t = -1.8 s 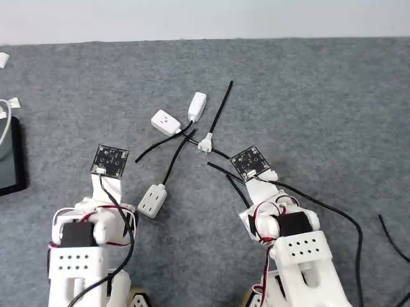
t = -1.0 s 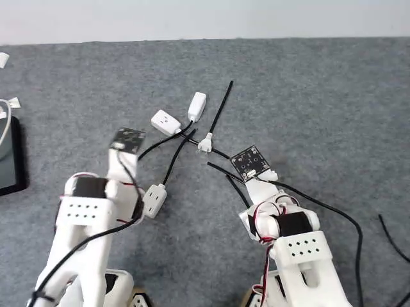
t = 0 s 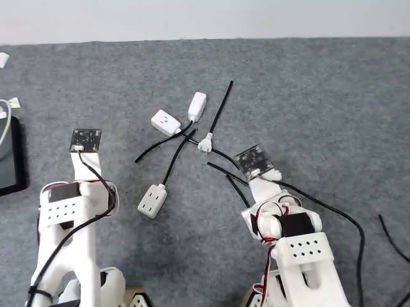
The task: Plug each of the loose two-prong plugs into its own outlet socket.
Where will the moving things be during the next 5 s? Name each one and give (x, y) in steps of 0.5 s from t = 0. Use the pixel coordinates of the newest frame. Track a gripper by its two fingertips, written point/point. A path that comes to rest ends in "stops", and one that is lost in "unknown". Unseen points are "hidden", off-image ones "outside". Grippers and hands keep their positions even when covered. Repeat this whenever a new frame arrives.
white two-prong plug with curved black cord: (256, 218) (256, 218) (256, 218) (256, 218) (256, 218) (259, 217) (260, 196) hidden (249, 187) (251, 186) (254, 185)
right gripper: (256, 221)/(269, 215) (266, 240)/(273, 226) (271, 245)/(277, 228) (268, 246)/(275, 229) (268, 246)/(277, 232) (270, 242)/(279, 232) (265, 221)/(276, 215) (253, 207)/(265, 202) (245, 210)/(257, 206) (246, 207)/(260, 204) (257, 205)/(272, 202)

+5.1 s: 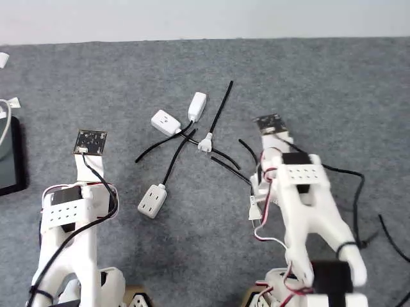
right gripper: (259, 205)/(275, 201) (254, 207)/(271, 203) (254, 207)/(271, 203) (254, 208)/(271, 204) (254, 208)/(270, 204) stops

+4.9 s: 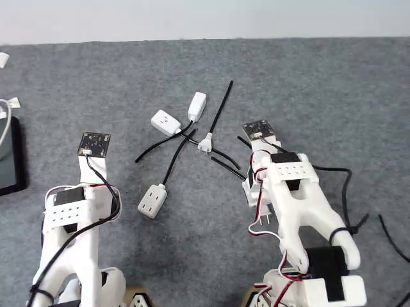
white six-slot outlet socket with black cord: (161, 186) (161, 186) (161, 186) (161, 186) (161, 186) (160, 186) (166, 188) (182, 190) (191, 189) stops
left gripper: (95, 205)/(113, 206) (95, 205)/(113, 206) (100, 206)/(118, 207) (121, 204)/(139, 209) (135, 202)/(155, 211) (139, 201)/(158, 210) (148, 202)/(167, 210) (172, 204)/(191, 207) (182, 203)/(204, 206) (176, 204)/(200, 209) (137, 190)/(160, 194)

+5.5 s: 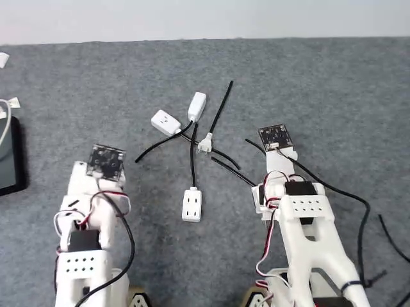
white two-prong plug with curved black cord: (268, 182) (268, 182) (268, 180) (277, 177) (246, 156) (217, 143) (196, 141) (187, 151) (182, 163) (176, 176) (180, 181)
left gripper: (91, 171)/(113, 175) (49, 116)/(63, 111) (40, 128)/(59, 114) (90, 139)/(102, 135) (114, 179)/(127, 180) (129, 204)/(144, 205) (132, 206)/(148, 207) (133, 209)/(149, 211) (135, 212)/(151, 216) (136, 216)/(153, 221) (141, 224)/(156, 233)
right gripper: (265, 207)/(275, 205) (265, 207)/(275, 205) (265, 205)/(275, 203) (269, 203)/(279, 201) (238, 182)/(249, 179) (211, 165)/(222, 161) (191, 161)/(201, 157) (184, 172)/(194, 168) (179, 185)/(189, 180) (175, 199)/(184, 193) (173, 204)/(182, 198)

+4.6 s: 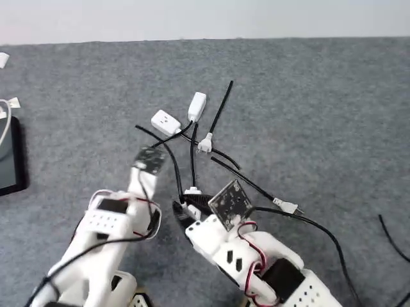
white two-prong plug with curved black cord: (175, 178) (181, 182) (195, 185) (207, 177) (203, 167) (204, 168) (218, 184) (228, 192) (233, 193) (238, 193) (240, 192)
left gripper: (136, 216)/(153, 222) (142, 226)/(156, 235) (136, 215)/(150, 223) (128, 207)/(142, 212) (129, 208)/(143, 214) stops
right gripper: (174, 201)/(183, 196) (173, 205)/(182, 199) (178, 199)/(187, 193) (183, 190)/(191, 186) (184, 185)/(193, 180) (190, 189)/(200, 183) (219, 203)/(229, 196) (238, 210)/(247, 203) (245, 210)/(255, 203) (253, 211)/(262, 203) (256, 211)/(265, 202)

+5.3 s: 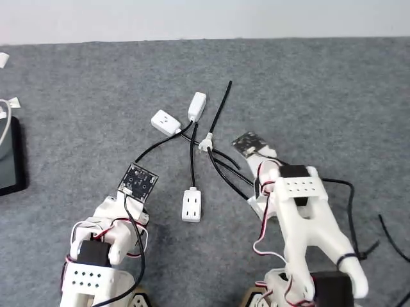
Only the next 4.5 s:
white two-prong plug with curved black cord: (240, 192) (240, 192) (240, 192) (240, 191) (239, 189) (215, 182) (185, 176) (172, 179) (177, 180) (189, 175)
left gripper: (129, 209)/(143, 216) (129, 209)/(143, 216) (129, 209)/(143, 216) (129, 209)/(143, 216) (129, 209)/(143, 217) (130, 213)/(144, 221) (131, 218)/(146, 227) (139, 222)/(153, 233) (138, 221)/(152, 233) (133, 219)/(147, 230)
right gripper: (255, 212)/(265, 201) (254, 212)/(264, 200) (255, 211)/(264, 200) (255, 210)/(263, 200) (255, 206)/(261, 196) (231, 201)/(238, 192) (202, 197)/(209, 189) (188, 200)/(195, 192) (188, 202)/(196, 194) (189, 197)/(198, 189)

